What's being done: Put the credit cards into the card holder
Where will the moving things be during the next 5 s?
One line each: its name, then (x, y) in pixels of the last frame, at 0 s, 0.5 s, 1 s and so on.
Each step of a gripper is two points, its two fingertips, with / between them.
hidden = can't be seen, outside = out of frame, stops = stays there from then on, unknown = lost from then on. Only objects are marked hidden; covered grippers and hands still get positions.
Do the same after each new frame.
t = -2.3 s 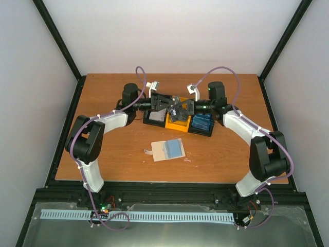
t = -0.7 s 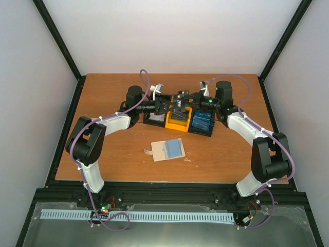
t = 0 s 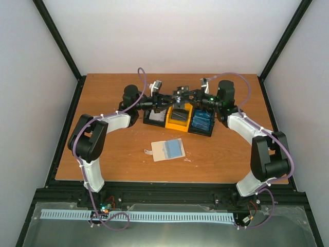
black VIP card: (178, 100) (176, 107) (173, 115) (165, 138) (163, 148) (165, 149) (166, 151) (167, 149) (168, 150) (170, 149) (172, 147)
black VIP card: (183, 95) (187, 98) (191, 101) (188, 130) (184, 146) stops
robot's left gripper: (175, 101)/(175, 101) (164, 96)/(164, 96) (166, 109)/(166, 109) (166, 146)/(166, 146) (163, 150)/(163, 150) (165, 152)/(165, 151) (166, 153)/(166, 153) (167, 152)/(167, 152) (168, 153)/(168, 153) (169, 152)/(169, 152) (172, 149)/(172, 149)
robot's right gripper: (183, 95)/(183, 95) (196, 89)/(196, 89) (193, 97)/(193, 97) (182, 135)/(182, 135) (184, 147)/(184, 147) stops

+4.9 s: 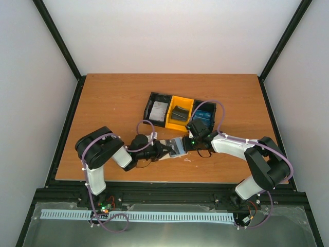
black VIP card: (185, 144) (185, 144) (185, 144) (185, 144) (184, 144) (184, 144) (184, 144) (185, 145) (183, 145) (181, 147) (178, 148)
robot's left gripper: (172, 149)/(172, 149) (171, 150)/(175, 146) (169, 149)/(178, 145) (172, 149)/(181, 145) (171, 152)/(180, 147) (168, 152)/(175, 149) (171, 151)/(178, 149) (166, 149)/(175, 148) (156, 154)/(164, 152) stops
robot's right gripper: (184, 145)/(184, 145) (184, 145)/(184, 145) (184, 145)/(184, 145) (184, 145)/(184, 145) (184, 145)/(184, 145) (184, 145)/(184, 145) (184, 145)/(184, 145) (186, 142)/(186, 142) (182, 145)/(182, 145) (180, 148)/(180, 148) (176, 149)/(176, 149)

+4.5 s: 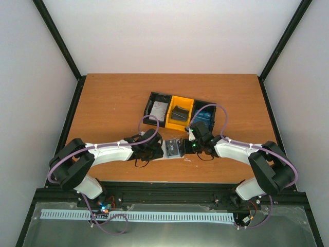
black VIP card: (172, 148) (169, 146) (165, 147) hidden hidden hidden hidden hidden hidden hidden hidden
black VIP card: (181, 147) (177, 148) (172, 148) (168, 149) (171, 145) (172, 144) (173, 140) (167, 137) (167, 143) (168, 146) (172, 149)
robot's left gripper: (155, 154)/(163, 153) (155, 154)/(162, 152) (151, 151)/(158, 149) (146, 148)/(153, 145) (148, 148)/(156, 144) (152, 149)/(161, 146) (149, 146)/(158, 144) (155, 137)/(161, 135) (163, 134)/(163, 134) (162, 135)/(162, 135) (150, 140)/(158, 137)
robot's right gripper: (180, 148)/(180, 148) (176, 149)/(176, 149) (171, 150)/(171, 150) (165, 149)/(165, 149) (170, 144)/(170, 144) (170, 145)/(170, 145) (171, 140)/(172, 140) (164, 138)/(164, 138) (165, 143)/(165, 143) (167, 145)/(167, 144) (172, 146)/(172, 146)

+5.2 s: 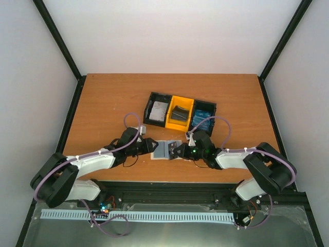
black VIP card: (173, 150) (170, 149) (169, 148) (168, 148) (166, 148) (165, 149) (164, 150) stops
robot's left gripper: (151, 145)/(158, 144) (152, 149)/(155, 148) (151, 149)/(153, 148) (151, 149)/(152, 148) (151, 149)/(152, 149) (151, 149)/(152, 149) (151, 149)/(152, 149) (151, 149)/(152, 149) (153, 151)/(155, 151) stops
robot's right gripper: (173, 151)/(173, 151) (171, 149)/(171, 149) (169, 148)/(169, 148) (171, 147)/(171, 147) (166, 149)/(166, 149) (168, 151)/(168, 151) (165, 152)/(165, 152) (162, 149)/(164, 151) (162, 149)/(168, 151) (160, 149)/(168, 151) (157, 150)/(167, 151)

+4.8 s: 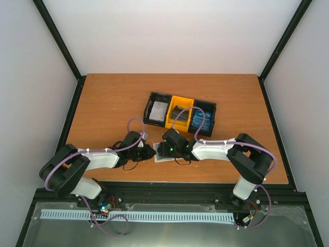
black and yellow three-bin tray: (179, 114) (179, 114) (179, 114) (179, 114) (179, 114) (179, 114) (179, 114) (180, 112) (180, 112) (182, 110) (183, 109)
robot's left gripper: (154, 153)/(156, 153) (154, 153)/(156, 153) (154, 152)/(156, 152) (148, 140)/(156, 138) (134, 127)/(150, 124) (133, 126)/(148, 122) (135, 124)/(150, 120) stops
robot's right gripper: (158, 150)/(168, 151) (156, 151)/(166, 150) (158, 152)/(167, 150) (171, 115)/(182, 112) (185, 111)/(192, 105) (196, 116)/(202, 110) (197, 119)/(202, 112) (199, 117)/(202, 112) (201, 112)/(204, 108) (202, 110)/(204, 108) (203, 109)/(205, 106)

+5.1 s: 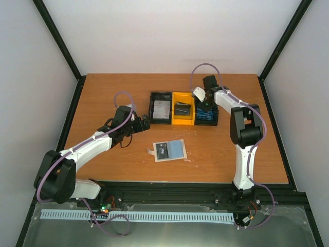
robot's left gripper: (135, 124)/(150, 120) (135, 124)/(150, 120) (134, 125)/(149, 120) (134, 125)/(149, 120) (134, 125)/(149, 120) (134, 125)/(149, 120) (133, 125)/(149, 120) (133, 125)/(149, 120) (141, 118)/(154, 114) (149, 110)/(154, 109) (148, 111)/(150, 111)
robot's right gripper: (203, 107)/(206, 104) (203, 105)/(206, 102) (203, 100)/(206, 97) (202, 98)/(206, 94) (202, 98)/(205, 94) (202, 95)/(203, 93) (202, 93)/(202, 93) (203, 89)/(204, 88) (202, 93)/(206, 90) (202, 94)/(208, 91) (200, 105)/(204, 101)

